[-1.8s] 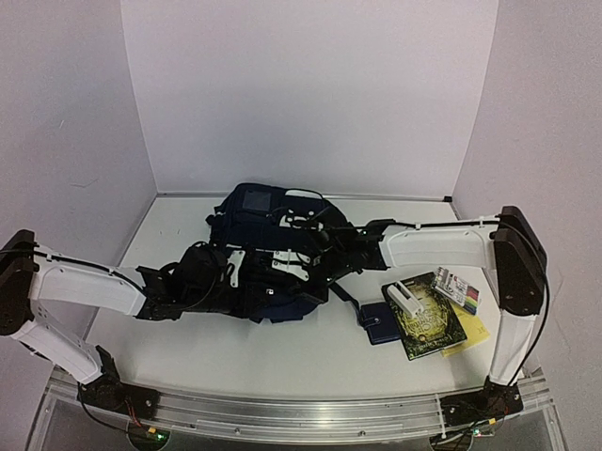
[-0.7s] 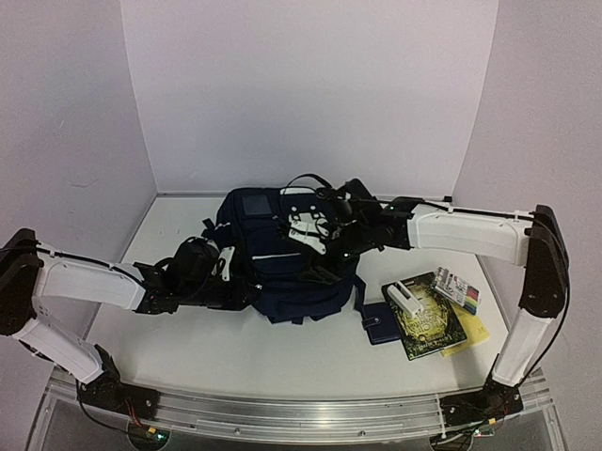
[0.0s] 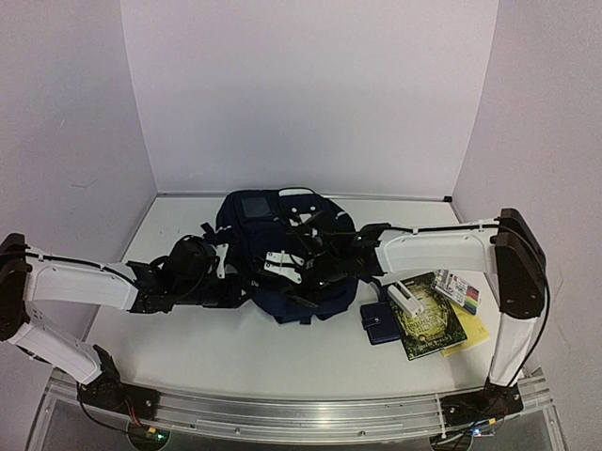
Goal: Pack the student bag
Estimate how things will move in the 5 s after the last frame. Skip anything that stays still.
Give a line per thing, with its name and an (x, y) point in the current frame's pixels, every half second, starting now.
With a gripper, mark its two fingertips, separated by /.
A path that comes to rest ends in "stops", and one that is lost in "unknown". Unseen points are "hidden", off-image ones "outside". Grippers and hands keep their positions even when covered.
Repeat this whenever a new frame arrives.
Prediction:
navy blue backpack: (286, 255) (287, 259) (281, 258) (275, 257) (271, 256) stops
left gripper: (258, 287)/(254, 293) (236, 283)/(233, 293) (232, 276)/(229, 286) (230, 270)/(226, 278) (231, 266)/(227, 273) (222, 251)/(219, 258) (213, 242)/(209, 250) (198, 270)/(188, 291) (199, 277)/(191, 299) (199, 277)/(192, 298) (206, 285)/(199, 302)
right gripper: (277, 285)/(285, 295) (299, 294)/(307, 304) (308, 284)/(316, 292) (317, 271)/(323, 279) (319, 264)/(326, 272) (320, 252)/(327, 260) (311, 245)/(318, 254) (234, 282)/(244, 294) (229, 280)/(240, 291) (232, 264)/(244, 277) (237, 280)/(250, 291)

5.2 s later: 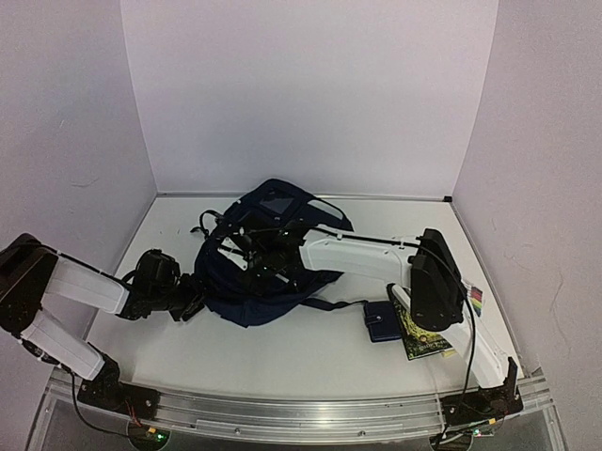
navy blue backpack: (270, 253) (277, 253) stops
left gripper: (211, 291)/(205, 304) (211, 282)/(206, 291) (211, 267)/(207, 277) (216, 270)/(212, 278) (209, 265)/(204, 273) (228, 247)/(219, 256) (280, 237)/(265, 249) (332, 260)/(318, 273) (333, 268)/(320, 280) (334, 270)/(321, 282) (336, 272)/(322, 284)
right gripper: (236, 280)/(248, 290) (248, 256)/(258, 266) (252, 241)/(260, 250) (253, 234)/(261, 242) (237, 239)/(247, 249) (272, 234)/(288, 243) (351, 218)/(374, 225) (358, 239)/(376, 250) (357, 244)/(369, 259) stops

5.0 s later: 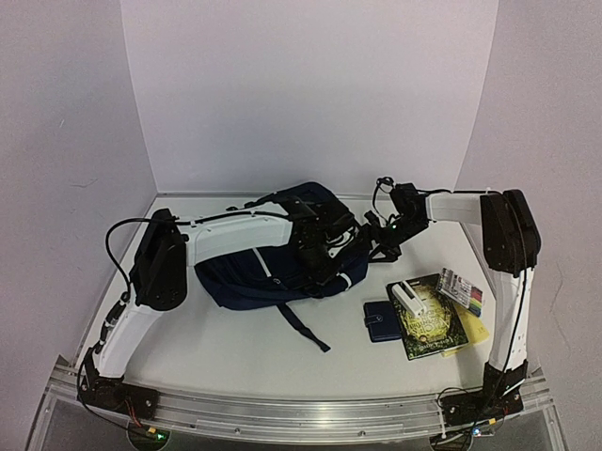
left gripper: (336, 272)/(322, 284) (333, 272)/(320, 283) (328, 272)/(316, 283) (318, 275)/(307, 285) (310, 280)/(301, 289) (304, 284)/(296, 292) (313, 280)/(306, 288) (320, 277)/(314, 285) (323, 279)/(316, 287) (320, 281)/(313, 288) (318, 287)/(311, 295)
right gripper: (357, 246)/(368, 262) (356, 246)/(367, 261) (356, 247)/(363, 257) stops

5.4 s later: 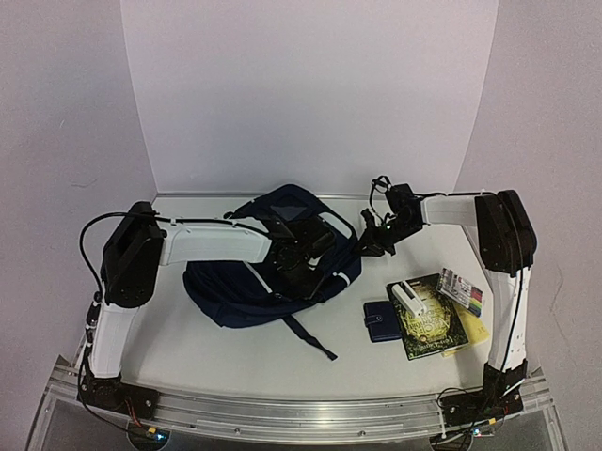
left gripper: (317, 291)/(309, 300) (314, 290)/(305, 299) (310, 290)/(301, 298) (303, 291)/(295, 299) (301, 289)/(292, 298) (297, 291)/(289, 300) (293, 294)/(284, 303) (286, 297)/(278, 305) (274, 301)/(268, 308) (268, 307)/(261, 314) (263, 310)/(256, 317)
right gripper: (355, 249)/(358, 256) (354, 250)/(357, 257) (353, 251)/(356, 258) (352, 252)/(356, 258) (352, 252)/(356, 258) (351, 252)/(355, 259) (350, 253)/(354, 259) (350, 250)/(354, 257) (349, 244)/(353, 251) (350, 240)/(354, 247) (349, 238)/(353, 244)

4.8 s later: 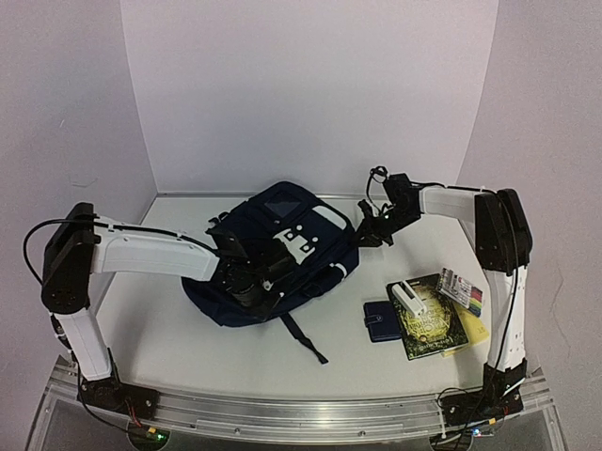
left gripper: (270, 313)/(262, 320) (252, 305)/(245, 313) (233, 297)/(228, 306) (214, 287)/(209, 296) (210, 283)/(205, 293) (214, 284)/(210, 294) (227, 280)/(223, 289) (226, 269)/(222, 277) (238, 270)/(234, 278) (240, 268)/(237, 275) (235, 265)/(231, 272)
right gripper: (352, 240)/(356, 246) (345, 235)/(349, 242) (338, 231)/(343, 238) (312, 224)/(320, 233) (271, 246)/(280, 254) (273, 245)/(280, 252) (265, 233)/(272, 239) (264, 229)/(270, 236) (263, 225)/(269, 232) (262, 222)/(268, 229) (263, 220)/(268, 227)

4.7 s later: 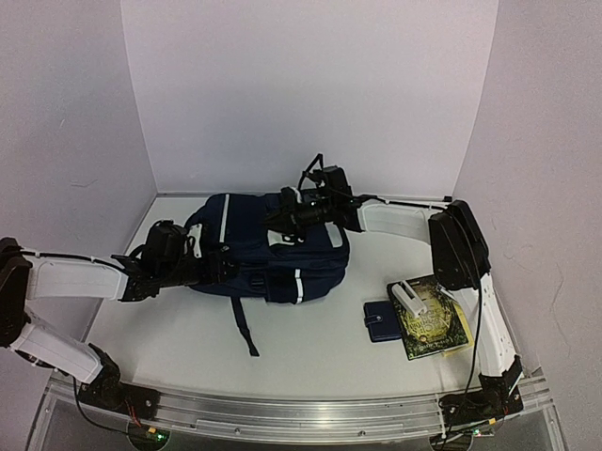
navy blue backpack: (267, 246) (267, 246) (268, 246) (277, 247) (290, 250) (293, 255) (293, 255) (293, 255) (292, 255) (293, 258) (291, 262)
left gripper: (239, 266)/(235, 273) (233, 264)/(229, 271) (222, 263)/(218, 270) (214, 264)/(210, 271) (227, 267)/(223, 275) (239, 278)/(234, 285) (242, 280)/(237, 287) (242, 280)/(237, 287) (239, 279)/(234, 286) (231, 267)/(227, 274) (218, 256)/(215, 262)
right gripper: (262, 221)/(268, 227) (263, 220)/(269, 226) (264, 220)/(270, 226) (278, 220)/(284, 227) (293, 224)/(300, 231) (288, 234)/(302, 245) (264, 260)/(283, 272) (246, 280)/(265, 292) (245, 284)/(262, 294) (261, 285)/(272, 294) (277, 276)/(285, 285)

